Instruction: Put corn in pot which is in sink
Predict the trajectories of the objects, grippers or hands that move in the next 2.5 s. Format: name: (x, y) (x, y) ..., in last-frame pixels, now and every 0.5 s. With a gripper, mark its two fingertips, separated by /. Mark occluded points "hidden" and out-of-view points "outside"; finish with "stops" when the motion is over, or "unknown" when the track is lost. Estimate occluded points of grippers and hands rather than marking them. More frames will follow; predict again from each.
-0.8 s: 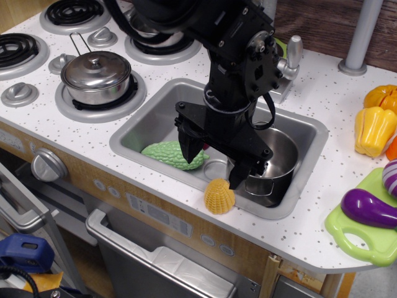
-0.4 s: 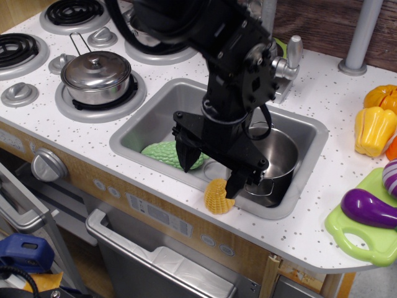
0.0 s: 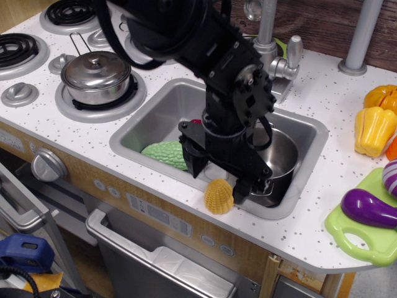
yellow toy corn: (220, 196) (220, 196) (220, 197) (221, 198) (222, 180) (226, 153)
black robot gripper: (195, 178)/(238, 205) (193, 180)/(235, 206) (201, 190)/(235, 209) (206, 195)/(235, 210) (208, 176)/(235, 191) (213, 149)/(238, 164)

